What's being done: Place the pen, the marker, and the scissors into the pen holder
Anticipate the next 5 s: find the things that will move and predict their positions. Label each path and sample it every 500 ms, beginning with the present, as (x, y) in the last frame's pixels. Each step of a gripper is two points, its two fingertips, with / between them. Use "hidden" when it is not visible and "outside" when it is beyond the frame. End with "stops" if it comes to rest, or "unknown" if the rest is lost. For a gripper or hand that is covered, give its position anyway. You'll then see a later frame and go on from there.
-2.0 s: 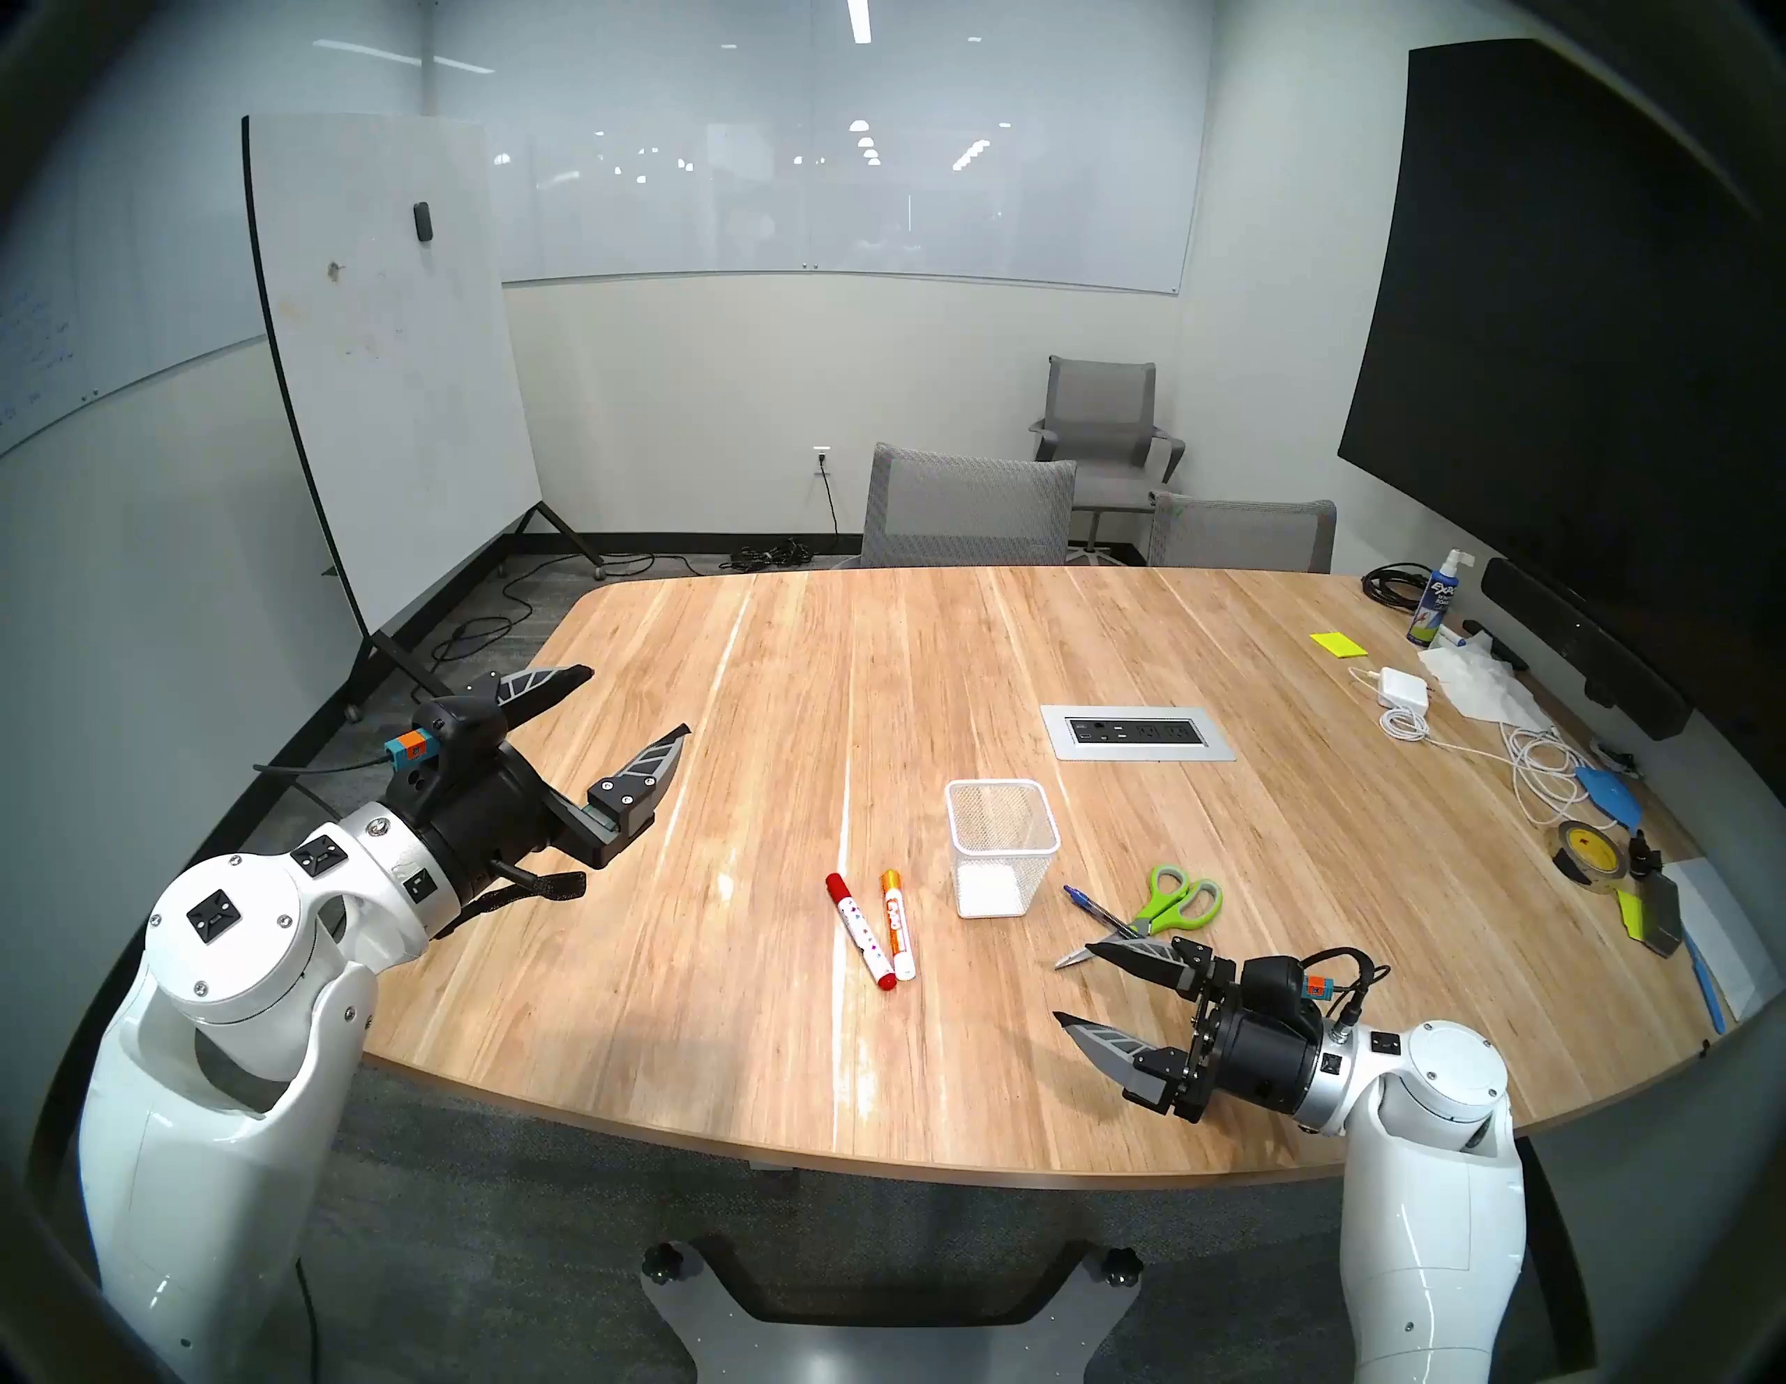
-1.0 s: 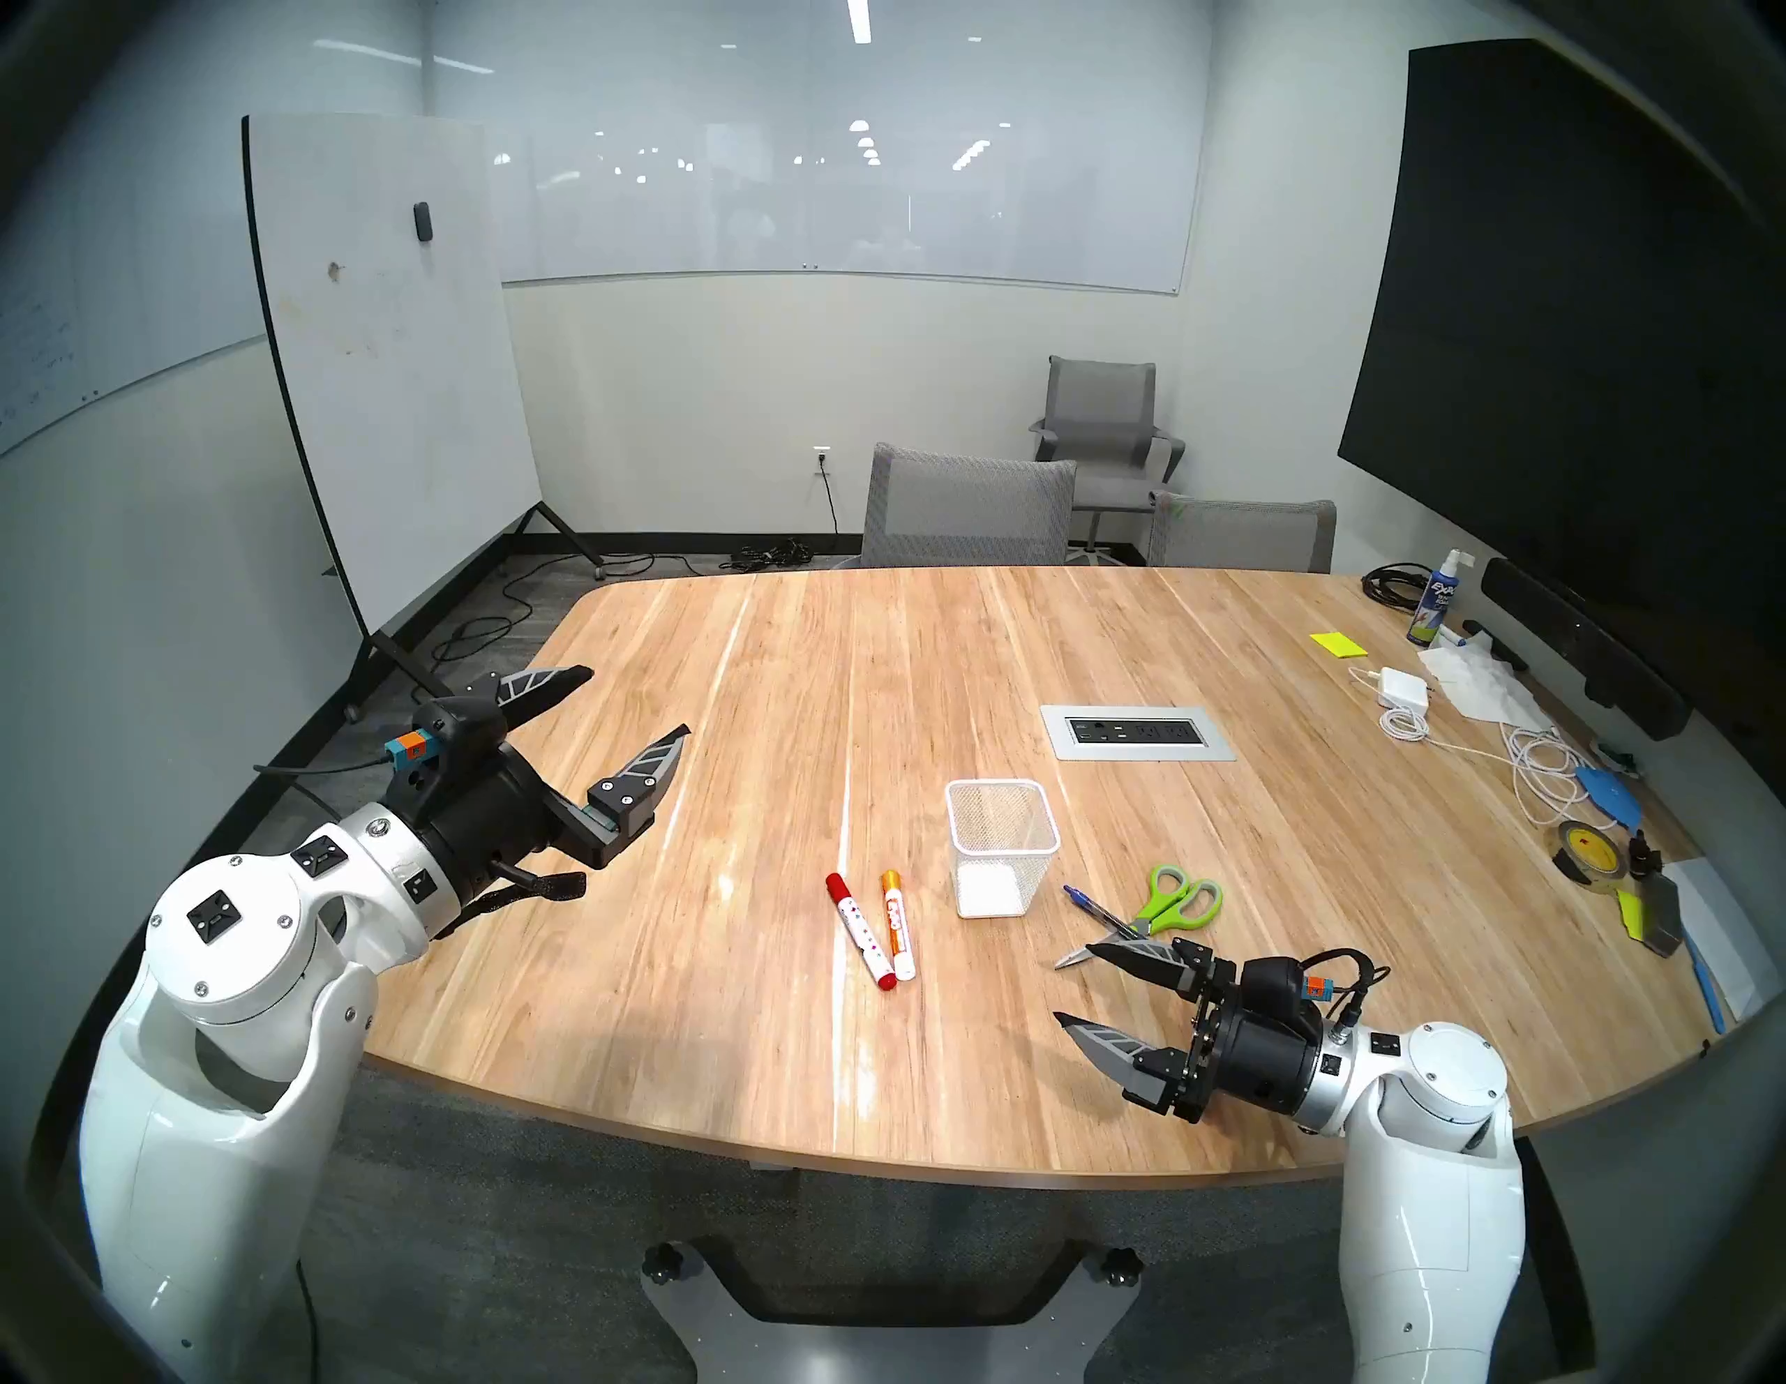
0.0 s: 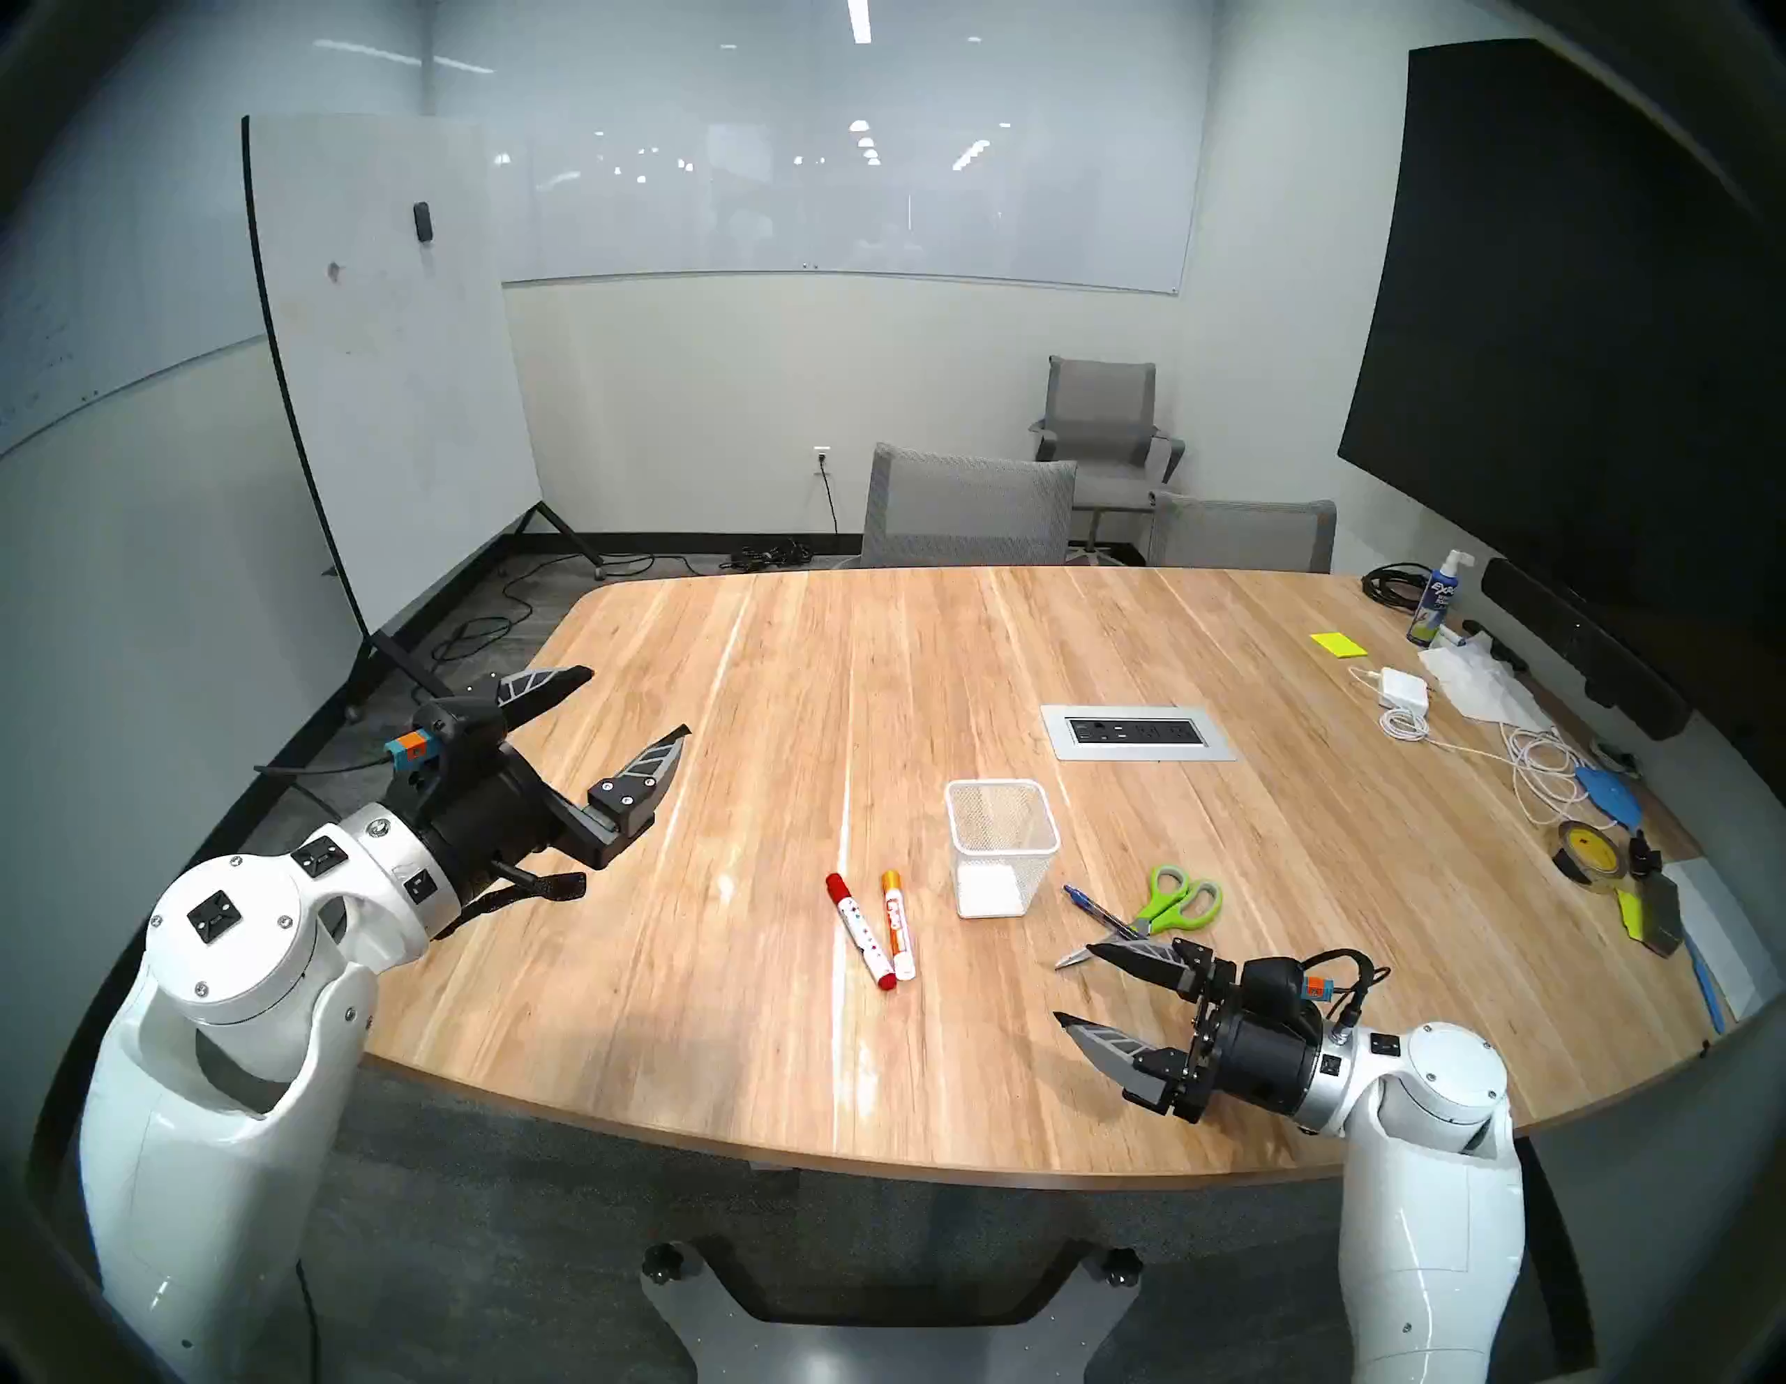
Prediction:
robot's left gripper: (597, 673)/(684, 728) (597, 673)/(684, 728) (597, 673)/(684, 728) (624, 683)/(709, 738) (649, 715)/(730, 761) (697, 760)/(775, 803) (719, 793)/(794, 830) (747, 803)/(821, 834) (764, 828)/(837, 857) (776, 853)/(848, 885) (775, 855)/(846, 890)

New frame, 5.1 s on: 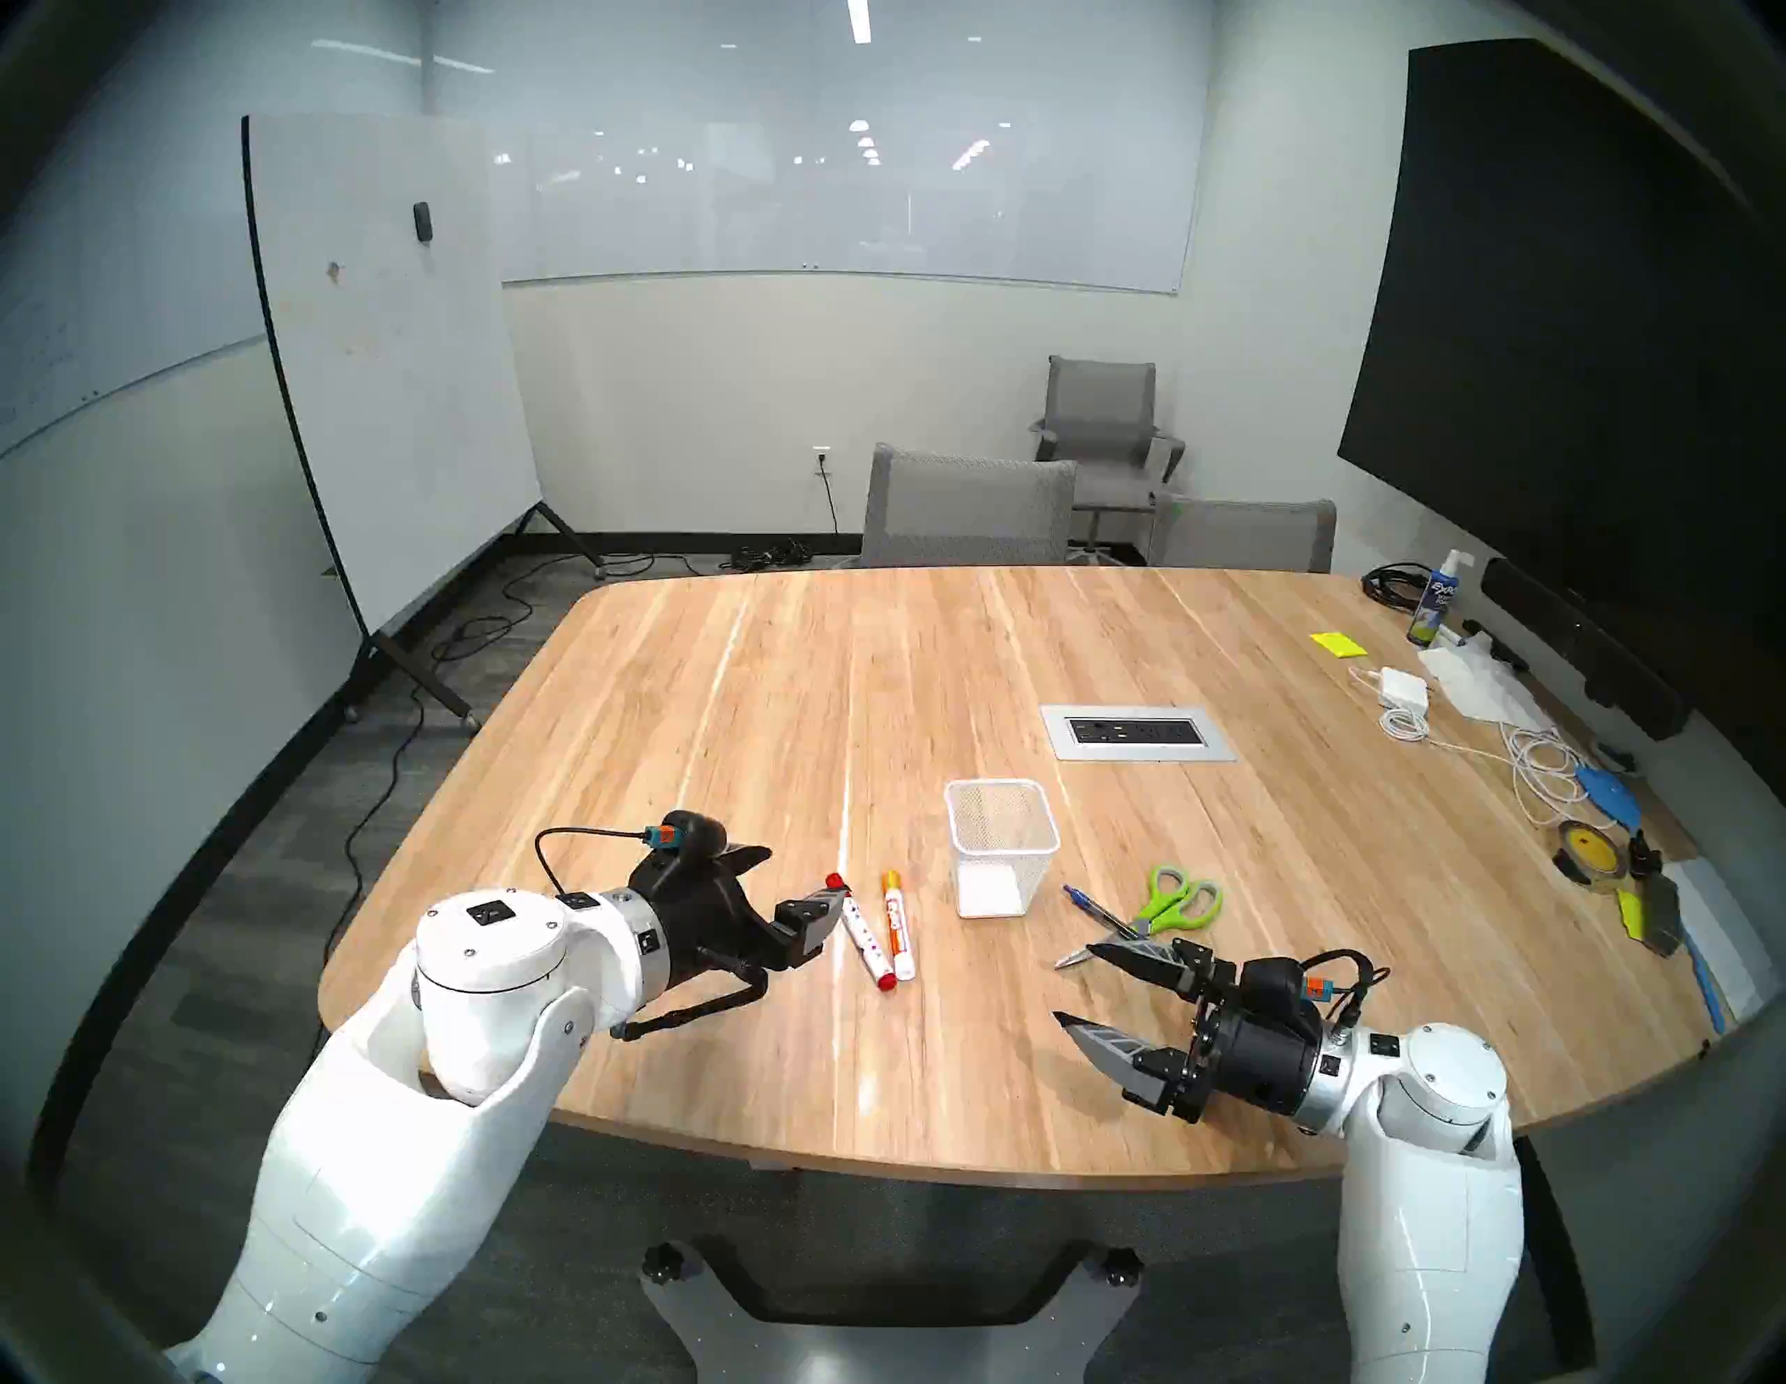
robot's left gripper: (775, 855)/(846, 890) (776, 855)/(847, 890) (776, 855)/(847, 890) (781, 861)/(852, 895) (781, 879)/(849, 909) (812, 857)/(881, 885) (816, 854)/(887, 875) (815, 846)/(889, 862) (827, 862)/(902, 876) (820, 886)/(896, 897) (818, 896)/(893, 905)

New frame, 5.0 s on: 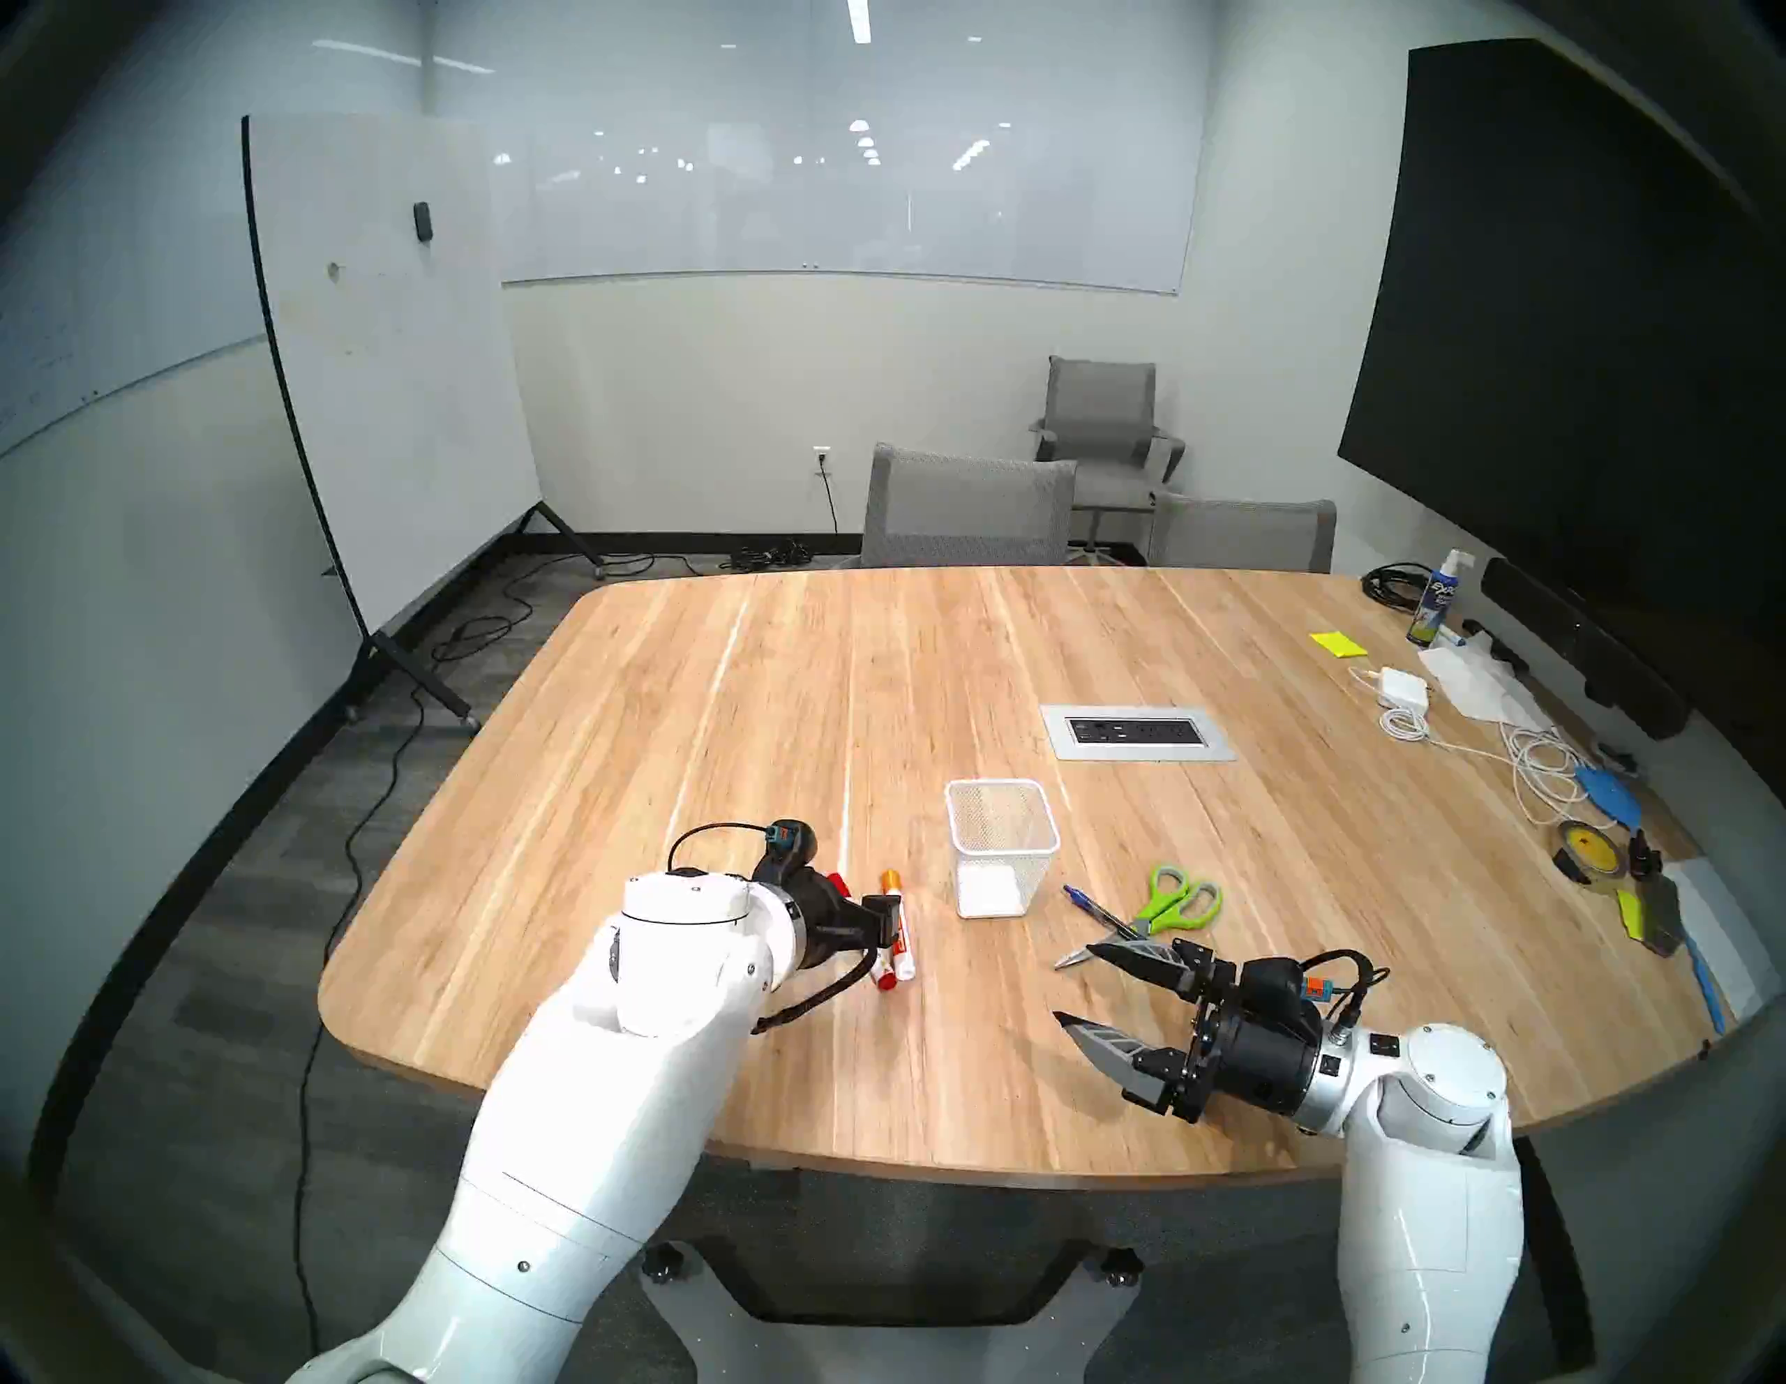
robot's left gripper: (818, 896)/(893, 905) (818, 907)/(893, 922) (823, 900)/(898, 916) (836, 898)/(911, 915) (834, 901)/(908, 917) (838, 907)/(903, 920) (851, 911)/(902, 922) (866, 917)/(898, 923) stops

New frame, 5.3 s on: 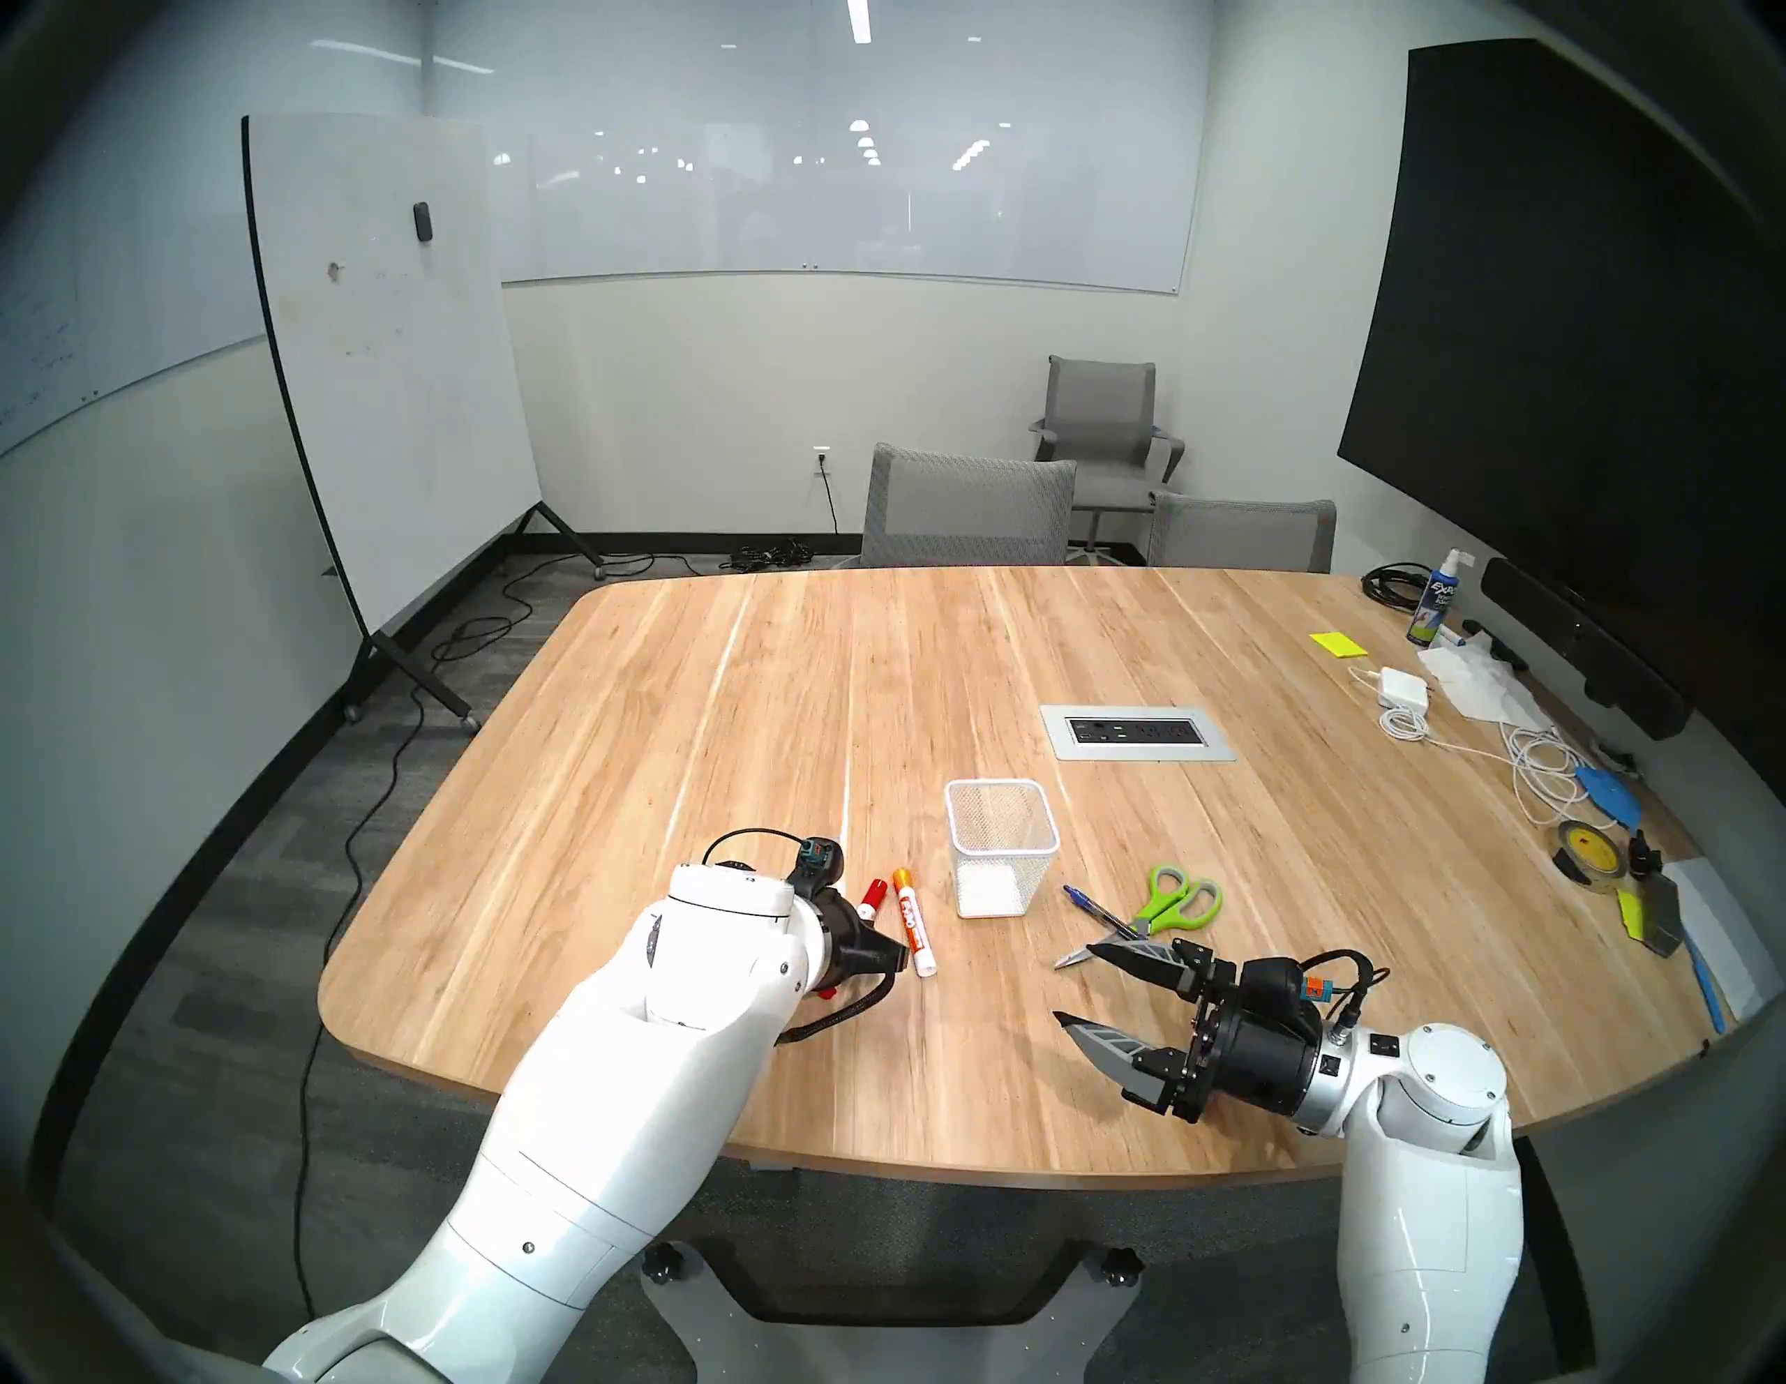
red marker: (851, 938) (833, 929) (841, 909) (854, 884) (895, 854) (944, 837) (1002, 826) (1024, 834) (1007, 859) stops
robot's left gripper: (849, 932)/(866, 936) (832, 923)/(848, 928) (845, 908)/(860, 917) (853, 886)/(867, 896) (895, 856)/(909, 867) (945, 842)/(959, 853) (1002, 835)/(1016, 847) (1018, 844)/(1031, 857) (1005, 870)/(1017, 884) stops

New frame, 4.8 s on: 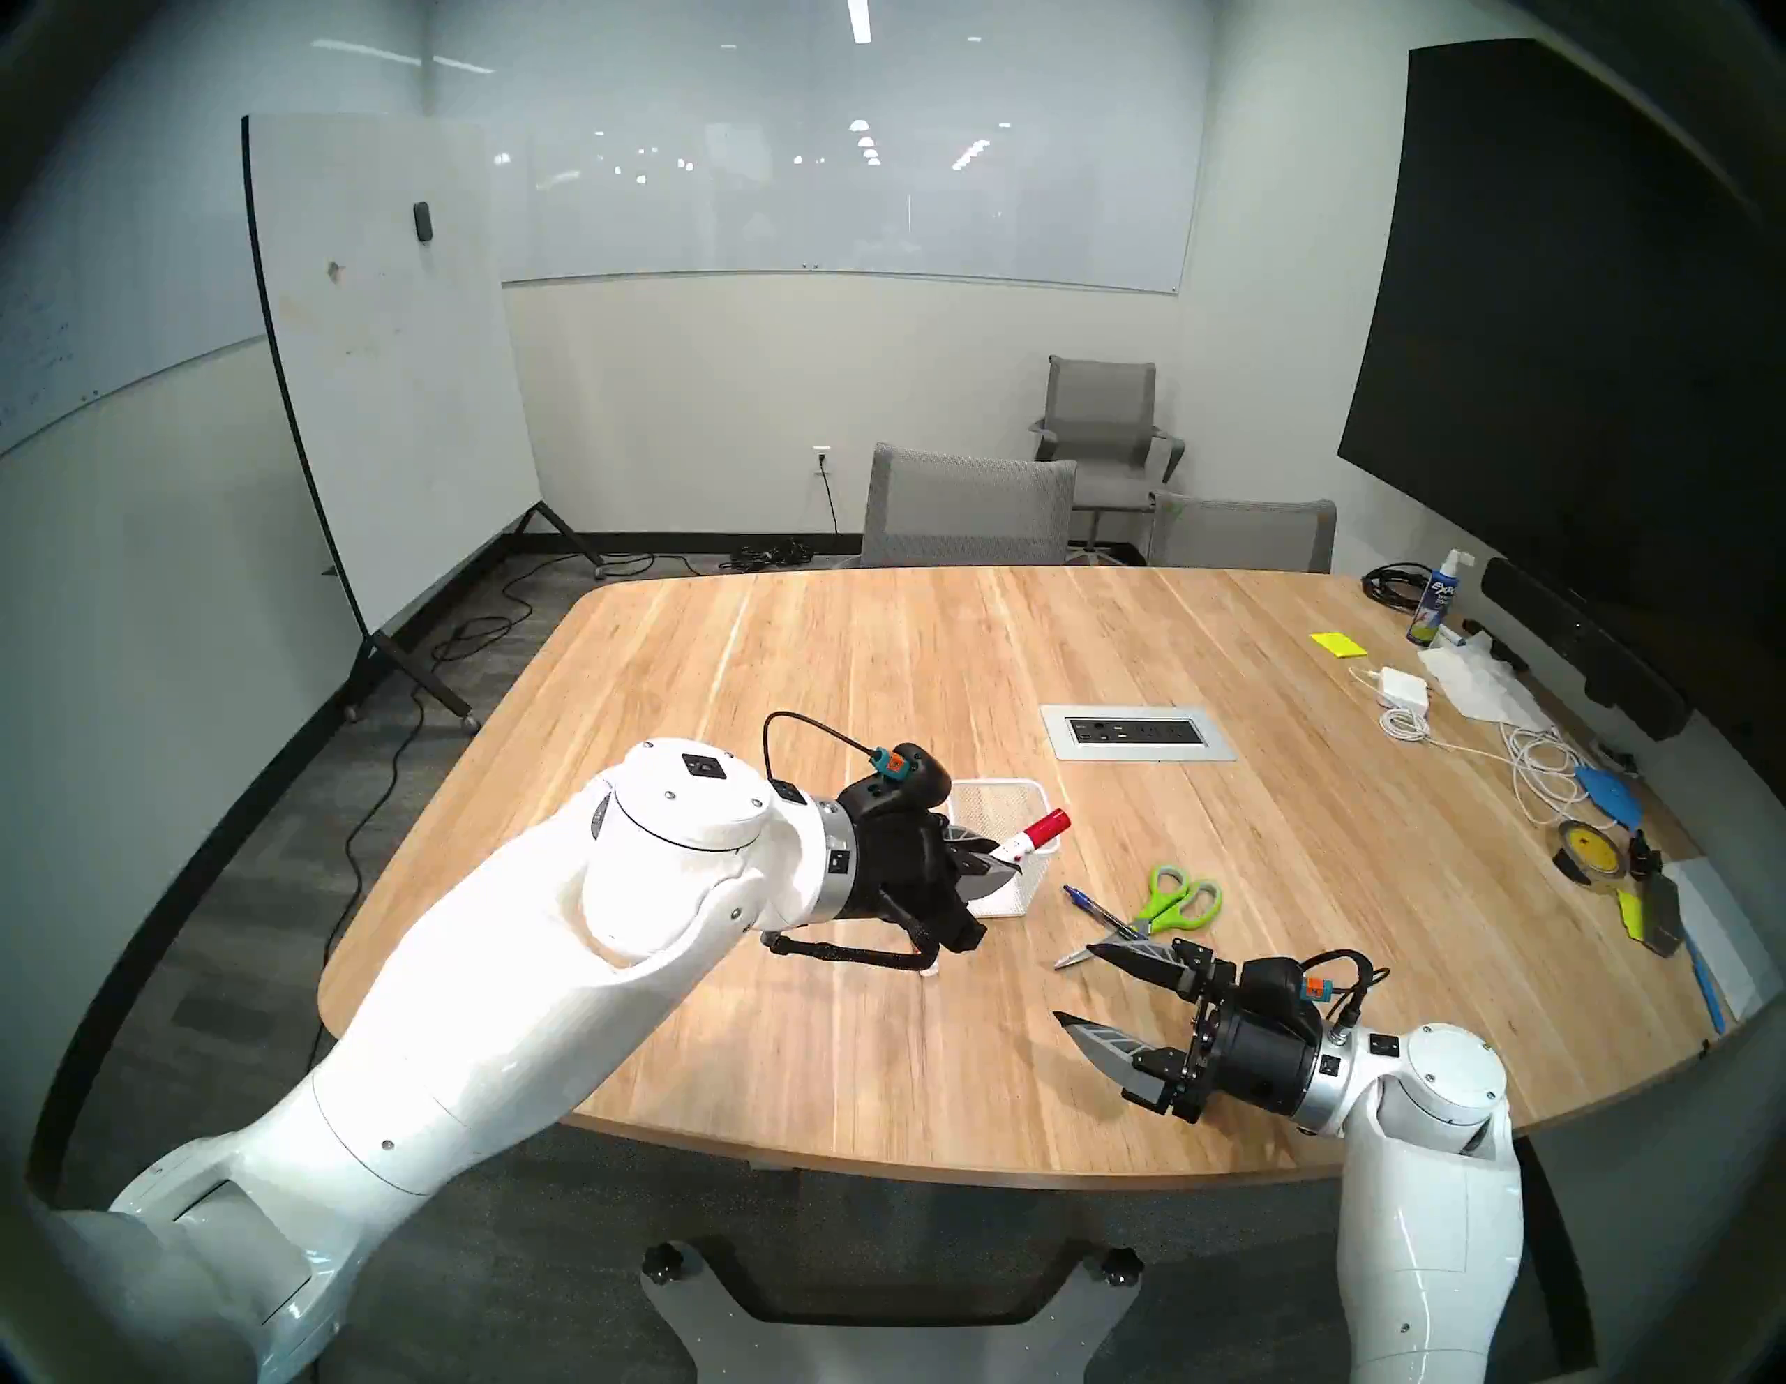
red marker: (1007, 851) (1019, 863) (1025, 873) (1027, 873) (1027, 873) (1027, 873) (1027, 873) (1027, 873) (1027, 873) (1021, 899) (1014, 924)
robot's left gripper: (1005, 858)/(1017, 871) (1019, 871)/(1031, 884) (1019, 883)/(1031, 896) (1020, 883)/(1033, 896) (1021, 883)/(1033, 896) (1021, 883)/(1033, 896) (1020, 882)/(1033, 895) (1020, 882)/(1033, 895) (1021, 882)/(1033, 896) (1010, 907)/(1022, 921) (1004, 937)/(1016, 951)
robot's right gripper: (1094, 949)/(1064, 1014) (1094, 949)/(1064, 1014) (1094, 949)/(1064, 1014) (1097, 948)/(1067, 1014) (1095, 931)/(1067, 997) (1104, 902)/(1079, 968) (1095, 891)/(1072, 974) (1090, 872)/(1069, 967) (1086, 870)/(1066, 967) stops

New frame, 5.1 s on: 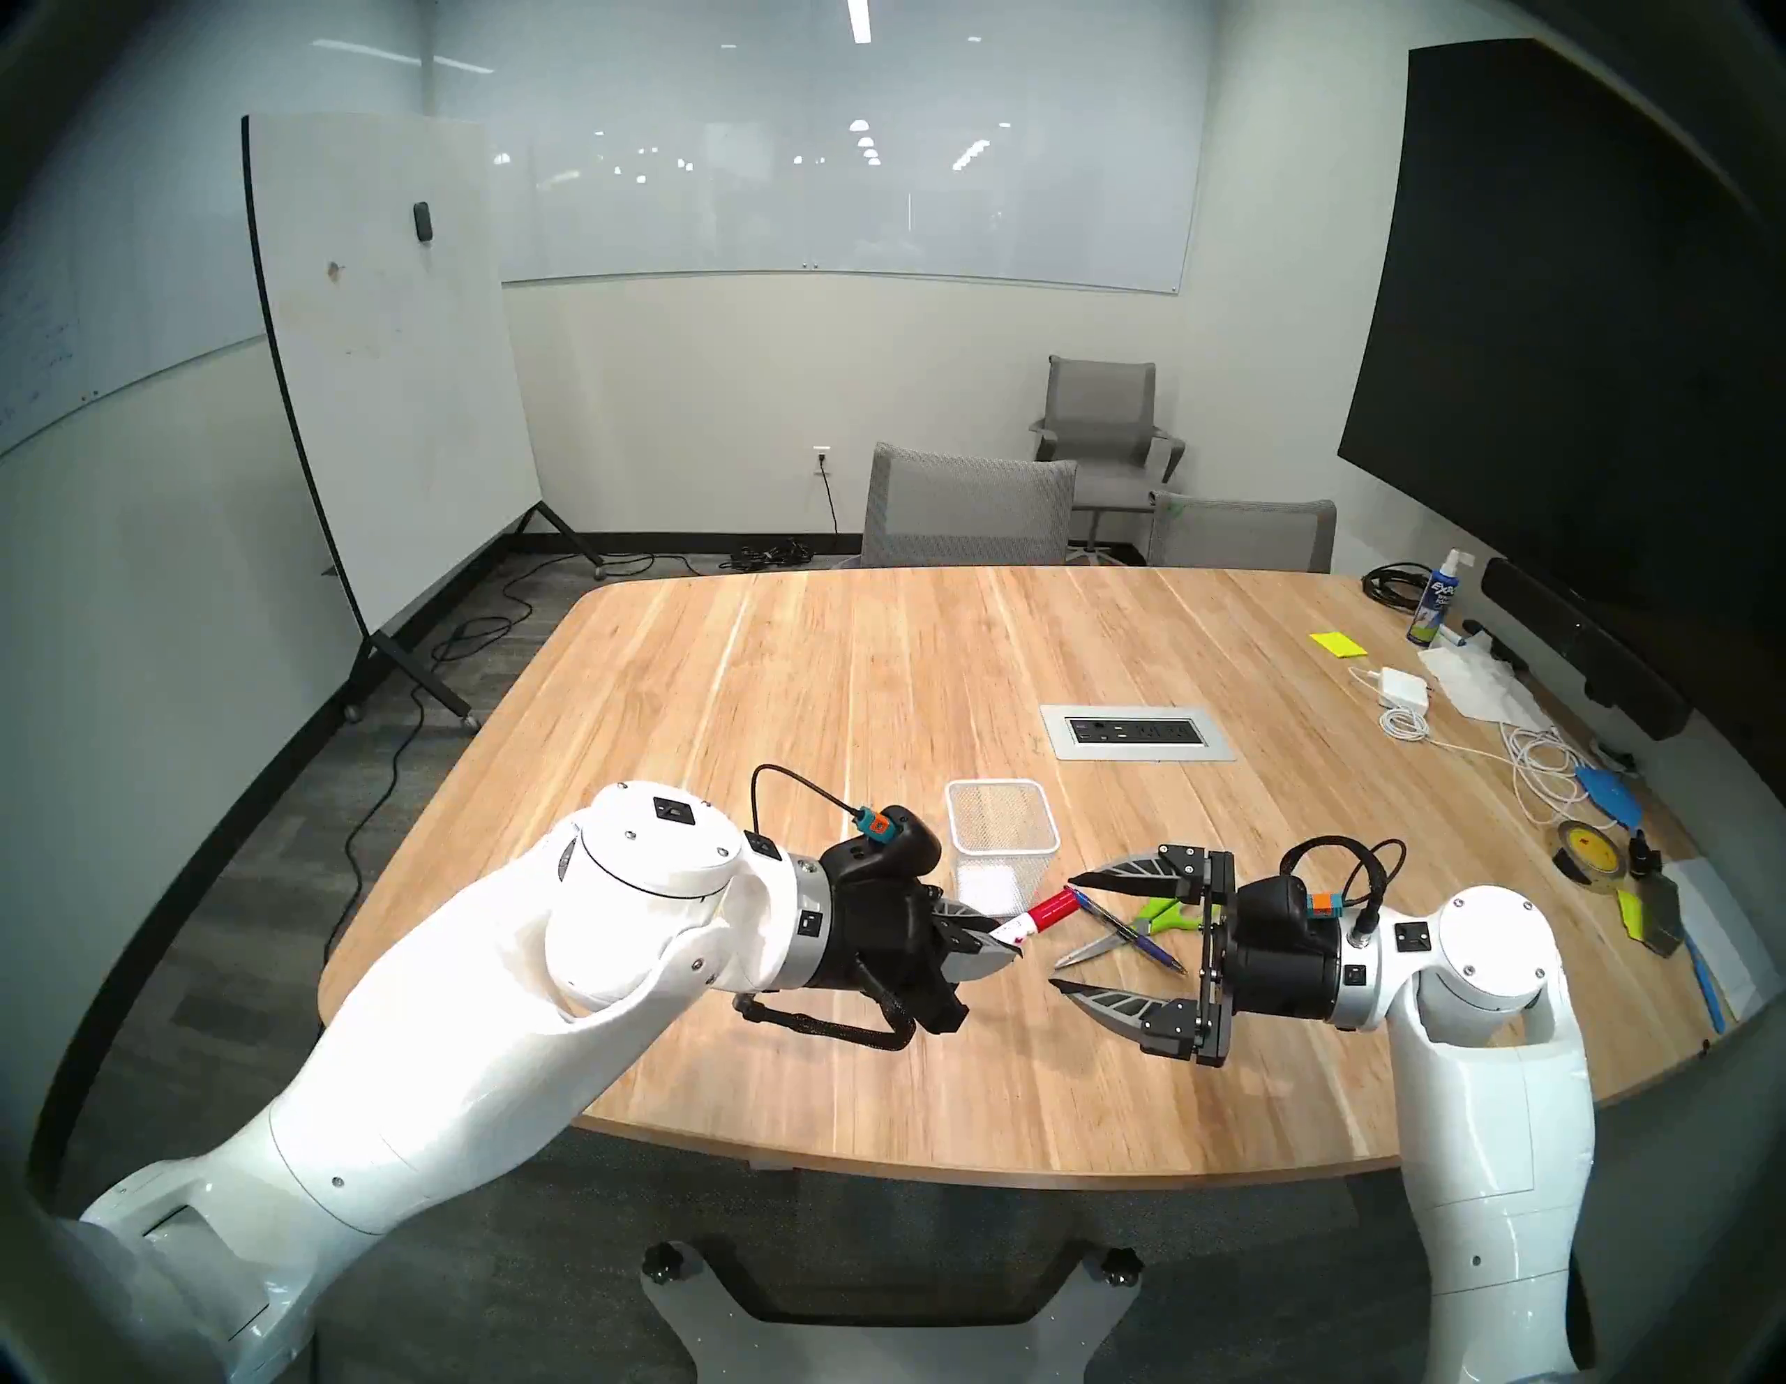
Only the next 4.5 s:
red marker: (1013, 929) (1006, 952) (999, 976) (997, 996) (999, 1014) (997, 1038) (992, 1046) (995, 1046) (1001, 1049) (1006, 1058)
robot's left gripper: (1005, 942)/(1017, 957) (1006, 966)/(1017, 982) (993, 984)/(1003, 999) (988, 1018)/(998, 1032) (993, 1022)/(1002, 1038) (989, 1047)/(998, 1062) (983, 1052)/(992, 1067) (988, 1049)/(996, 1064) (995, 1053)/(1003, 1067) (999, 1066)/(1007, 1080)
robot's right gripper: (1077, 882)/(1060, 981) (1069, 904)/(1055, 1006) (1061, 917)/(1051, 1022) (1055, 931)/(1049, 1037) (1034, 963)/(1034, 1071) (1024, 984)/(1028, 1094) (1018, 995)/(1023, 1106) (1019, 991)/(1022, 1100) (1018, 1004)/(1020, 1087) (1016, 1025)/(1016, 1069)

